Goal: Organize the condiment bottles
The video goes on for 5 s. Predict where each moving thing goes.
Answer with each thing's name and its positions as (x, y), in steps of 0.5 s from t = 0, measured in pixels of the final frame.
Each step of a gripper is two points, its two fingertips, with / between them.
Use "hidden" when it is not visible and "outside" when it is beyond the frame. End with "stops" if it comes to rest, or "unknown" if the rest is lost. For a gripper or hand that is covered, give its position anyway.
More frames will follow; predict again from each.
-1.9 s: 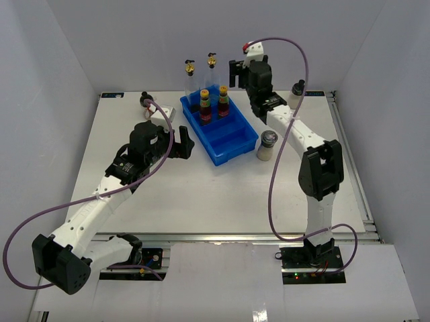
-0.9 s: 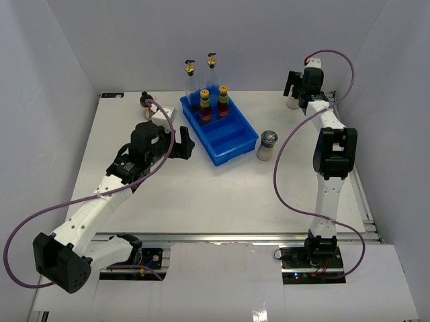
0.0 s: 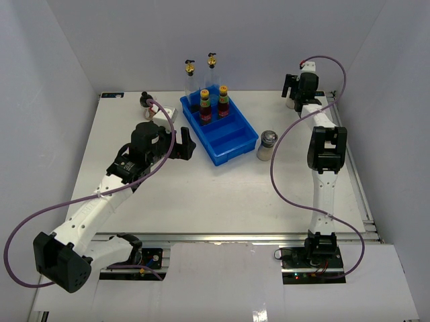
white spice jar with black cap: (296, 95) (294, 100) (279, 87) (251, 102) (231, 116) (229, 119) (229, 122) stops
robot's left gripper: (174, 139)/(195, 144) (174, 140)/(195, 145) (172, 141)/(193, 145) (173, 141)/(194, 146) (173, 141)/(194, 146) (173, 141)/(194, 146) (173, 141)/(194, 146) (173, 141)/(194, 146) (155, 121)/(176, 119) (145, 105)/(164, 101) (138, 104)/(156, 101)
robot's right gripper: (287, 89)/(305, 90) (289, 92)/(303, 93) (283, 77)/(298, 76) (244, 105)/(257, 101) (226, 112)/(239, 107) (223, 116)/(235, 110) (223, 121)/(235, 115) (220, 117)/(237, 109) (233, 106)/(253, 98) (244, 139)/(263, 128) (245, 141)/(264, 129)

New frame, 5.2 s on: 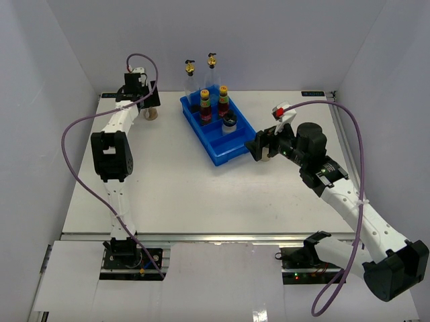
brown spice jar with black cap: (148, 106) (148, 106) (157, 111) (189, 119) (208, 122) (215, 124) (213, 127) stops
robot's left gripper: (139, 104)/(157, 102) (141, 107)/(155, 106) (148, 108)/(163, 108) (177, 116)/(193, 119) (201, 117)/(215, 122) (210, 118)/(222, 124) (210, 122)/(222, 128) (207, 124)/(221, 131) (204, 125)/(221, 133) (190, 105)/(211, 113) (173, 160)/(193, 168)
robot's right gripper: (245, 142)/(264, 131) (241, 145)/(260, 133) (241, 148)/(259, 135) (247, 149)/(266, 136) (249, 150)/(268, 138) (251, 149)/(271, 137) (251, 149)/(271, 138) (252, 148)/(272, 138) (254, 148)/(275, 137) (256, 146)/(278, 140) (261, 143)/(282, 141)

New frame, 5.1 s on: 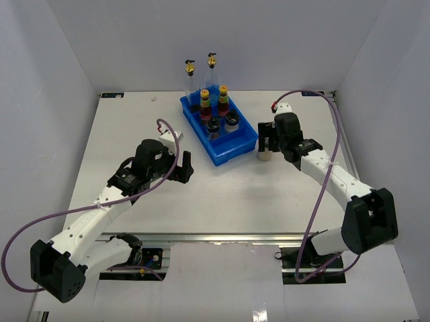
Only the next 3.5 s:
glass shaker with metal lid: (267, 146) (267, 146) (271, 143) (252, 128) (232, 130) (231, 133) (230, 138) (230, 138)
robot's right gripper: (261, 142)/(283, 140) (260, 141)/(281, 138) (265, 139)/(280, 136) (245, 117)/(261, 112) (226, 127)/(240, 120) (226, 131)/(239, 124) (223, 138)/(237, 130) (224, 132)/(242, 123)

